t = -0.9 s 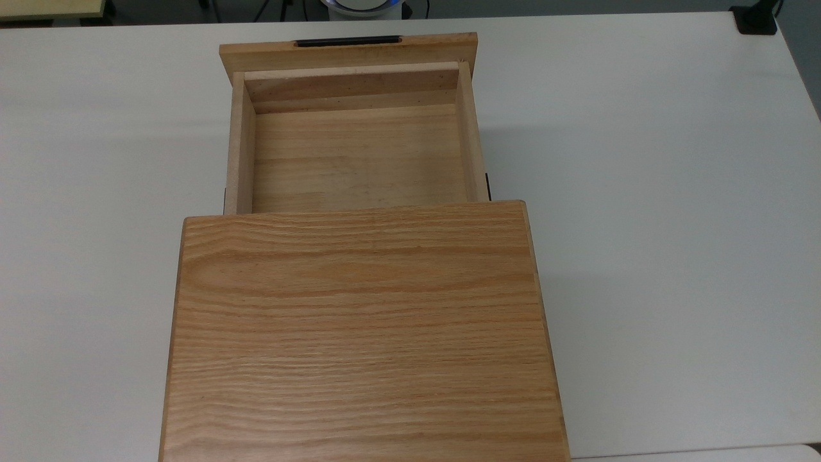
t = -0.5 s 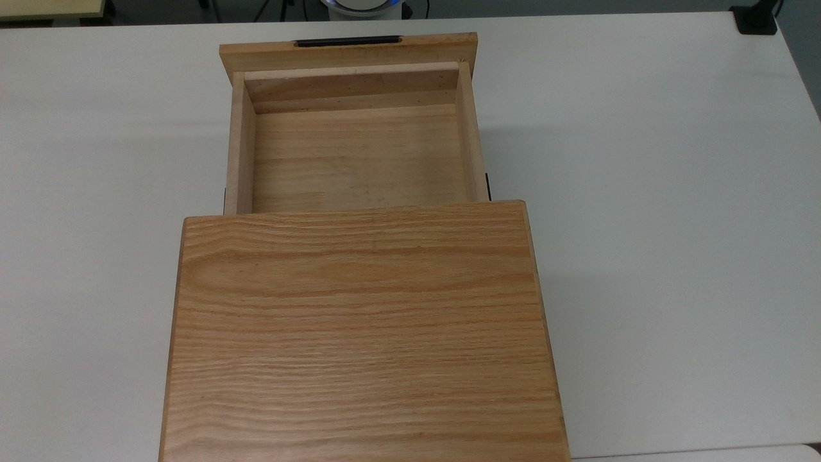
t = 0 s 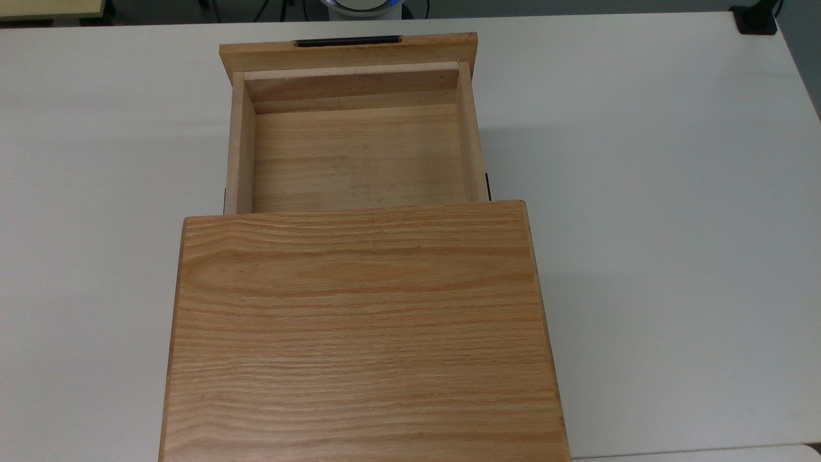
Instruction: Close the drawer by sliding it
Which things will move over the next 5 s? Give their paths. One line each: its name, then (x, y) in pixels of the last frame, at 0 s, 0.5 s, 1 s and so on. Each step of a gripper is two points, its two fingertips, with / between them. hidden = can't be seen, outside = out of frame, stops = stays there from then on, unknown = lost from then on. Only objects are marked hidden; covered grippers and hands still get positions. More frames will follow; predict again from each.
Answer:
wooden drawer with black handle: (355, 154) (355, 154) (355, 154) (355, 154) (355, 154) (355, 154) (356, 190) (357, 240) (359, 297) (360, 325) (361, 329)
black robot gripper: outside outside outside outside (327, 23)/(333, 23) (352, 30)/(357, 30) (360, 75)/(365, 75) (364, 130)/(370, 130) (367, 184)/(373, 184) (362, 204)/(369, 204) (330, 167)/(349, 167)

